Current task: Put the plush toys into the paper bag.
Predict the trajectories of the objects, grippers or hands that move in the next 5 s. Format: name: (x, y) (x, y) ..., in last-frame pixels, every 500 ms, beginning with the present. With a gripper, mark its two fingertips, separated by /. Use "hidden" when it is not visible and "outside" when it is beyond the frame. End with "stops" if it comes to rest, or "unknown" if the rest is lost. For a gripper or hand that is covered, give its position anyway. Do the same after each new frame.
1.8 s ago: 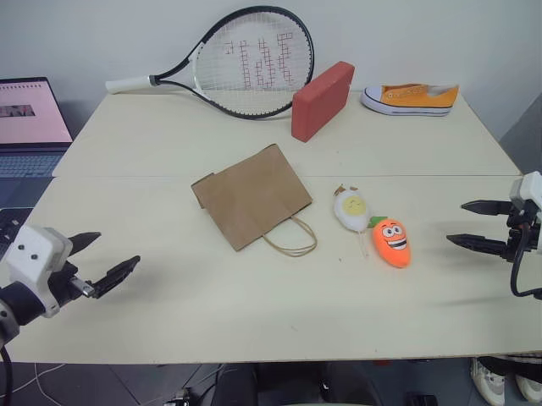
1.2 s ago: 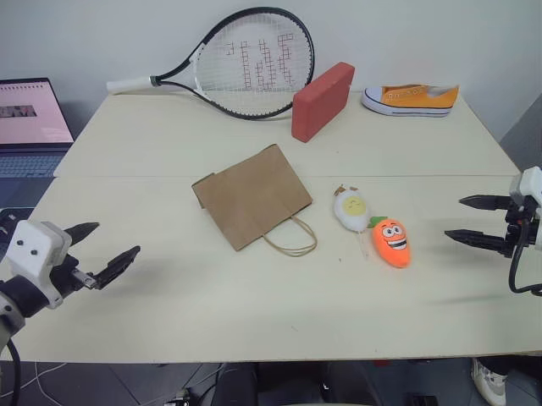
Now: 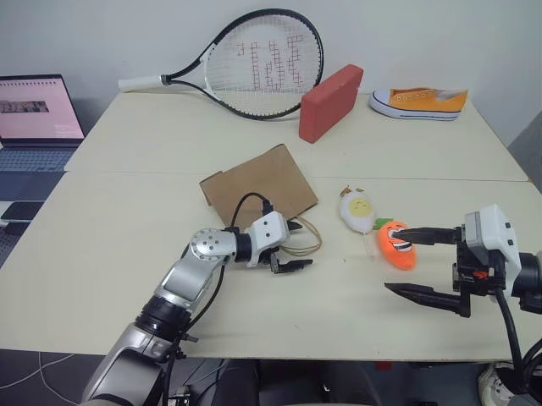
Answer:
brown paper bag: (260, 195) (260, 195) (260, 195) (260, 195) (260, 195) (262, 196) (265, 199) (266, 200) (266, 191) (264, 185) (267, 187)
left gripper: (303, 226)/(313, 261) (307, 228)/(316, 254) (307, 229)/(315, 253) (307, 229)/(314, 253) (313, 235)/(316, 239) (317, 214)/(319, 218) (320, 204)/(322, 208) (317, 186)/(318, 189) (302, 127)/(304, 131) (296, 90)/(298, 95) (306, 113)/(308, 117)
right gripper: (391, 234)/(384, 284) (389, 234)/(380, 283) (385, 234)/(376, 282) (383, 234)/(372, 282) (371, 238)/(360, 285) (339, 236)/(327, 271) (296, 232)/(292, 238) (284, 221)/(281, 225) (281, 217)/(277, 221) (288, 214)/(283, 219) (307, 207)/(299, 215)

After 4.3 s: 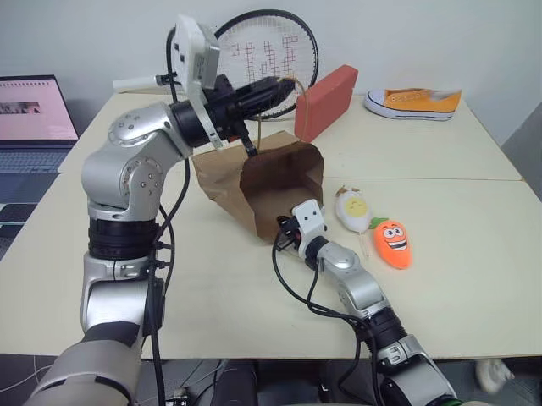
brown paper bag: (263, 184) (266, 186) (269, 188) (270, 191) (267, 191) (266, 190) (267, 191) stops
fried egg plush toy: (352, 211) (352, 211) (352, 211) (352, 211) (352, 211) (351, 206) (324, 213) (297, 208) (285, 202) (280, 204) (278, 206)
left gripper: (292, 81)/(295, 85) (302, 104)/(304, 108) (312, 127)/(314, 131) (314, 154)/(316, 157) (309, 167)/(311, 171) (309, 167)/(310, 171) (312, 167)/(313, 171) (313, 169)/(315, 172) (313, 172)/(315, 175) (315, 173)/(317, 176) (318, 171)/(320, 175)
right gripper: (280, 217)/(277, 221) (300, 210)/(293, 217) (319, 204)/(309, 213) (345, 204)/(329, 223) (363, 209)/(344, 231) (361, 207)/(350, 218) (334, 212)/(327, 220) (303, 204)/(297, 211) (294, 194)/(282, 205) (325, 200)/(305, 221) (386, 220)/(359, 247)

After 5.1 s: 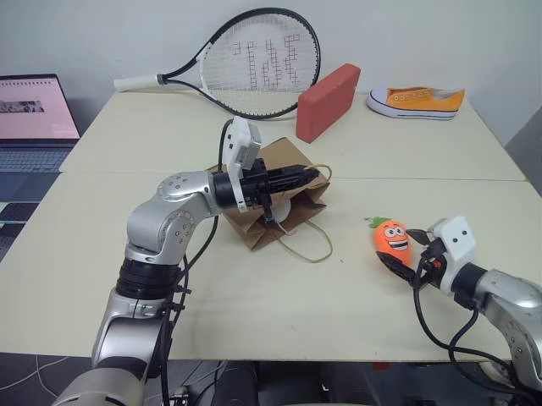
brown paper bag: (270, 193) (271, 192) (272, 192) (272, 192) (269, 192) (266, 190) (266, 189) (267, 189) (266, 189) (265, 189) (279, 180)
fried egg plush toy: (277, 206) (278, 206) (279, 206) (277, 206) (273, 203) (269, 200) (268, 198) (267, 199) (267, 199) (266, 199) (281, 193)
orange carrot plush toy: (392, 244) (392, 241) (362, 236) (319, 220) (299, 204) (291, 195) (290, 195) (292, 198) (291, 198) (291, 199) (306, 181)
left gripper: (318, 171)/(319, 174) (314, 171)/(316, 175) (310, 169)/(312, 173) (310, 170)/(311, 173) (310, 174)/(312, 178) (311, 177)/(313, 181) (313, 176)/(315, 179) (311, 173)/(312, 177) (310, 173)/(312, 177) (310, 173)/(312, 177) (302, 132)/(304, 136)
right gripper: (406, 231)/(376, 252) (403, 238)/(386, 249) (373, 238)/(364, 244) (329, 220)/(322, 227) (307, 204)/(300, 210) (298, 195)/(291, 203) (304, 191)/(277, 211) (312, 197)/(283, 222) (315, 211)/(298, 226) (319, 225)/(312, 230) (339, 197)/(336, 202)

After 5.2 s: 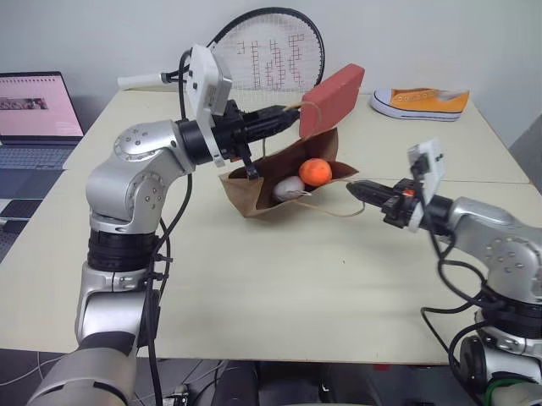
brown paper bag: (286, 176) (316, 192) (318, 191) (318, 191) (320, 191) (322, 191) (323, 192) (324, 192) (327, 192) (331, 208) (335, 224)
orange carrot plush toy: (314, 173) (331, 189) hidden hidden hidden hidden hidden hidden hidden hidden hidden
left gripper: (298, 111)/(300, 115) (302, 103)/(303, 108) (313, 106)/(314, 110) (278, 104)/(296, 131) (237, 159)/(258, 185) (263, 169)/(285, 192) (272, 177)/(294, 201) (280, 182)/(303, 203) (289, 188)/(305, 198) (292, 197)/(302, 205) (295, 206)/(300, 211)
right gripper: (349, 182)/(346, 187) (379, 156)/(376, 160) (378, 156)/(375, 160) (401, 140)/(376, 148) (417, 152)/(398, 194) (383, 179)/(376, 228) (385, 180)/(378, 228) (381, 186)/(373, 235) (374, 193)/(366, 245) (391, 203)/(381, 258) (408, 213)/(397, 270)

